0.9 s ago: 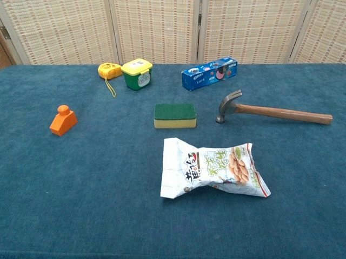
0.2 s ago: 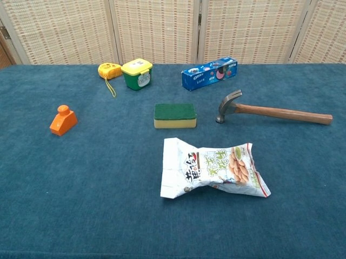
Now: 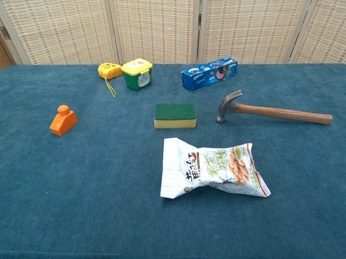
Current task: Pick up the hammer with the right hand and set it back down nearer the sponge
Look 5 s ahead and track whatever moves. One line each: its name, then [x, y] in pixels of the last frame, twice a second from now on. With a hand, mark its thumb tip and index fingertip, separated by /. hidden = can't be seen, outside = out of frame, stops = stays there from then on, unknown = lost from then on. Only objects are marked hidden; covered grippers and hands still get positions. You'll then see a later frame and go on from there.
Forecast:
claw hammer with wooden handle: [272, 111] [272, 111] [272, 111] [272, 111] [272, 111] [272, 111] [272, 111] [272, 112] [276, 111] [283, 86] [282, 87]
right robot hand: outside [313, 91]/[290, 58] [269, 97]/[252, 75] [260, 108]/[247, 92] [252, 115]/[243, 102] [249, 117]/[242, 104] [248, 114]/[242, 103] [247, 114]/[242, 104] [248, 112]/[242, 102] [255, 102]/[249, 96] [260, 96]/[254, 92]

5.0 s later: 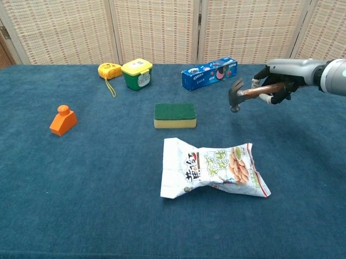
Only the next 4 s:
claw hammer with wooden handle: [282, 87] [282, 90] [258, 92] [237, 93] [244, 92] [258, 90] [273, 92] [270, 122] [269, 130]
right robot hand: [260, 96]/[254, 92] [258, 97]/[252, 94] [231, 97]/[226, 93] [207, 97]/[203, 94] [208, 94]/[205, 92] [218, 91]/[215, 90] [234, 93]/[231, 92] [235, 104]/[226, 75] [278, 87]/[273, 41]

